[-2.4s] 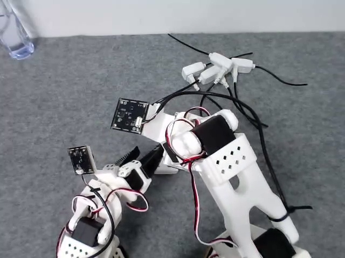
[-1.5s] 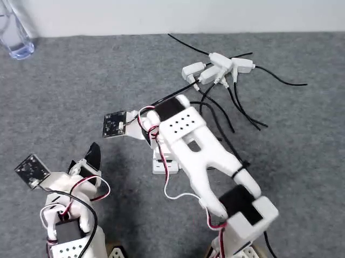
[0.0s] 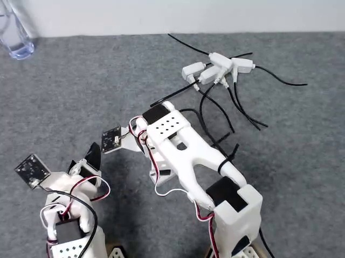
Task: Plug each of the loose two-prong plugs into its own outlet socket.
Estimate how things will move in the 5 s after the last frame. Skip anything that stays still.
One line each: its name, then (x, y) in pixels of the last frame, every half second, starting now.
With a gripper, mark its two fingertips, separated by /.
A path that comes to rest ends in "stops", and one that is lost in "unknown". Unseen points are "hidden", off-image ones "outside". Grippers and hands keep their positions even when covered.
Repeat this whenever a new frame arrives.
white two-prong plug with black cord: hidden hidden hidden hidden hidden hidden hidden hidden hidden (208, 170) (219, 173)
left gripper: (73, 160)/(95, 142) (86, 155)/(108, 143) (100, 150)/(121, 143) (111, 146)/(132, 143) (111, 145)/(132, 142) (111, 144)/(132, 142) (109, 145)/(132, 140) (107, 146)/(133, 138) (100, 147)/(125, 136) stops
right gripper: (169, 171)/(166, 164) (166, 171)/(164, 163) (163, 170)/(162, 162) (160, 168)/(160, 160) (158, 162)/(158, 155) (157, 159)/(158, 152) (162, 161)/(162, 154) (166, 163)/(167, 155) (200, 168)/(201, 161) (238, 178)/(240, 167) (247, 189)/(249, 170)

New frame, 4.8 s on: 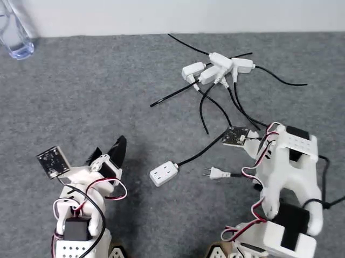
white two-prong plug with black cord: (219, 173) hidden hidden hidden hidden (233, 182) (231, 192) (230, 204) (224, 195) (222, 184) (222, 182)
right gripper: (258, 188)/(261, 171) (232, 190)/(231, 169) (229, 188)/(227, 169) (226, 185)/(225, 170) (227, 183)/(226, 173) (237, 187)/(235, 178) (236, 197)/(234, 188) (234, 209)/(232, 200) (228, 200)/(227, 191) (225, 190)/(224, 179) (225, 184)/(225, 172)

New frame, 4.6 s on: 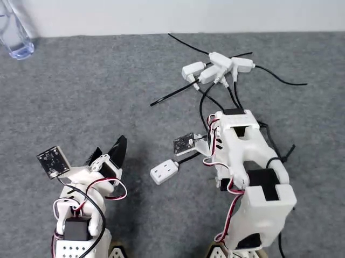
white two-prong plug with black cord: (222, 182) (222, 182) (222, 182) (222, 182) hidden hidden hidden hidden (222, 170) (222, 170) (222, 165)
right gripper: (224, 189)/(224, 177) (225, 183)/(225, 170) (227, 177)/(226, 164) (227, 177)/(226, 163) (225, 185)/(224, 169) (224, 194)/(222, 175) (224, 194)/(223, 175) (225, 186)/(225, 171) (226, 179)/(227, 167) (226, 176)/(227, 165) (226, 172)/(227, 161)

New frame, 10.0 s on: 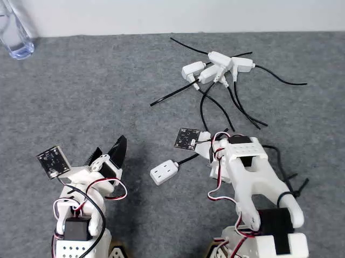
left gripper: (98, 147)/(123, 135) (104, 148)/(129, 137) (132, 150)/(158, 143) (144, 151)/(171, 147) (146, 150)/(172, 148) (145, 148)/(170, 148) (145, 147)/(169, 147) (144, 147)/(170, 144) (144, 147)/(170, 144) (143, 146)/(170, 142) (109, 154)/(134, 143)
right gripper: (221, 174)/(224, 166) (219, 173)/(221, 165) (205, 168)/(208, 161) (190, 163)/(193, 155) (187, 163)/(189, 155) (181, 165)/(183, 158) (182, 164)/(184, 157) (184, 161)/(187, 153) (184, 161)/(187, 153) (183, 159)/(186, 152) (179, 161)/(180, 153)

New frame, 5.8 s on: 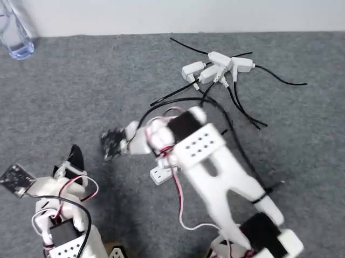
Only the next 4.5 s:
white two-prong plug with black cord: hidden hidden hidden hidden hidden hidden hidden (186, 176) (206, 194) (206, 196)
right gripper: (172, 163)/(170, 156) (168, 175)/(164, 168) (165, 174)/(162, 167) (163, 175)/(160, 168) (162, 176)/(159, 169) (168, 181)/(164, 174) (173, 180)/(169, 173) (191, 180)/(190, 172) (211, 198)/(211, 190) (211, 199)/(211, 191)

